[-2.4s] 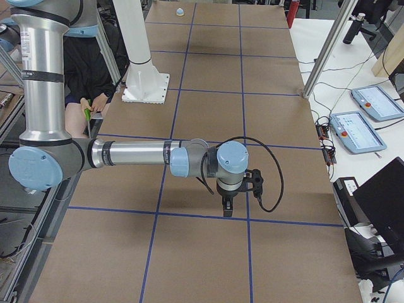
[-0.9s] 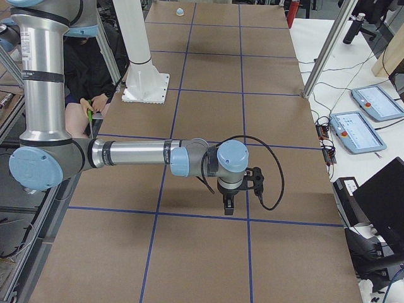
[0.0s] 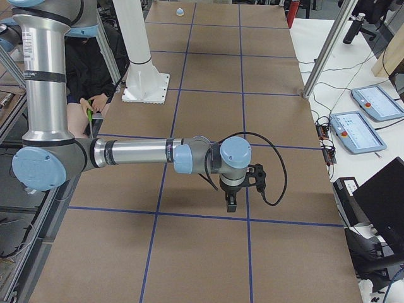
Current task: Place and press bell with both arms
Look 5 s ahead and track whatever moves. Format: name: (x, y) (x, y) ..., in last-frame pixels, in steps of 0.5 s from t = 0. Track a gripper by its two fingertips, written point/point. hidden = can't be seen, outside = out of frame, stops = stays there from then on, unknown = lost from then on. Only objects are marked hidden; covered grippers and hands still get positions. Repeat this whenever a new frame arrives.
robot's left gripper: outside outside outside/(209, 8) (189, 1)/(195, 11) (181, 4)/(191, 11) (178, 10)/(188, 13) (176, 13)/(186, 15) (176, 14)/(185, 16) (172, 15)/(182, 16) stops
robot's right gripper: (228, 185)/(230, 207) (228, 183)/(230, 206) (225, 186)/(226, 208) (224, 184)/(226, 207) (226, 183)/(228, 206) (228, 178)/(231, 200) (228, 176)/(231, 198) (228, 173)/(232, 195) (228, 172)/(232, 194) stops

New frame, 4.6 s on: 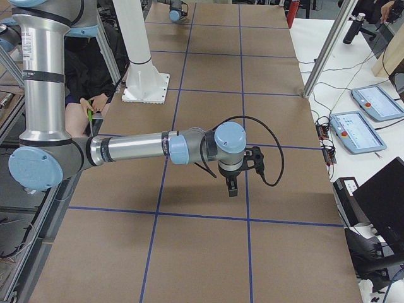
small blue and white bell: hidden hidden hidden hidden hidden hidden hidden hidden (220, 15) (234, 20) (241, 32)
robot's left gripper: (172, 14)/(182, 15) (173, 12)/(182, 14) (173, 12)/(182, 13) (173, 10)/(180, 11) outside/(177, 2) outside outside/(176, 4) (190, 14)/(197, 19) (211, 10)/(216, 17) (229, 15)/(233, 21) (241, 22)/(245, 29)

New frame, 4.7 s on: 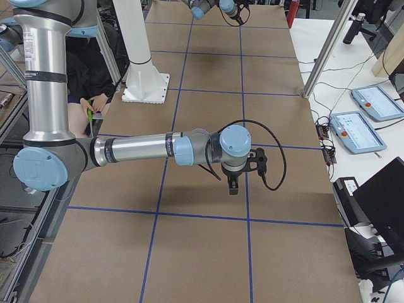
small blue and white bell: (241, 23) (241, 39) (241, 55) (241, 70) (240, 80) (239, 89) (238, 90) (237, 91) (237, 92) hidden hidden
robot's left gripper: (235, 19)/(239, 25) (244, 29)/(247, 35) (244, 54)/(244, 59) (242, 73)/(240, 78) (242, 84)/(240, 89) (242, 89)/(240, 95) (240, 91)/(238, 97) (239, 89)/(235, 97) (250, 80)/(247, 88) (260, 67)/(258, 76) (264, 52)/(261, 60)
robot's right gripper: (231, 166)/(232, 189) (230, 167)/(232, 189) (229, 167)/(231, 190) (229, 167)/(231, 189) (229, 167)/(231, 189) (229, 167)/(231, 189) (229, 167)/(231, 189) (229, 166)/(231, 188) (239, 157)/(242, 179) (259, 121)/(261, 137) (256, 100)/(256, 104)

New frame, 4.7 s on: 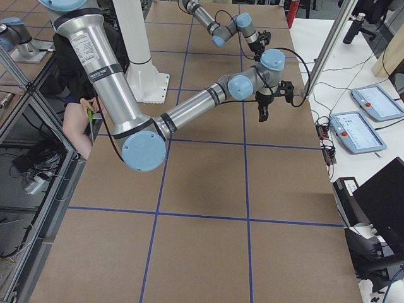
robot's left gripper: (262, 61)/(260, 69) (262, 44)/(259, 52) (255, 28)/(251, 35) (252, 12)/(248, 19) (252, 8)/(247, 15) stops
robot's right gripper: (260, 108)/(261, 121) (251, 94)/(251, 94) (247, 83)/(247, 83) (245, 79)/(245, 79) (243, 84)/(243, 84) (241, 87)/(241, 87) stops

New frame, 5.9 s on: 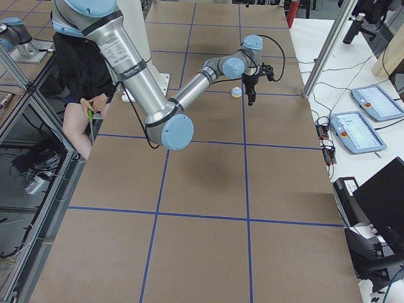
robot's left gripper: (249, 3)/(244, 10) outside/(241, 4) outside/(235, 2) outside/(231, 1) outside outside outside stops
robot's right gripper: (248, 97)/(251, 107) (249, 131)/(256, 145) (236, 167)/(242, 186) (222, 184)/(225, 206) (215, 189)/(218, 211) stops

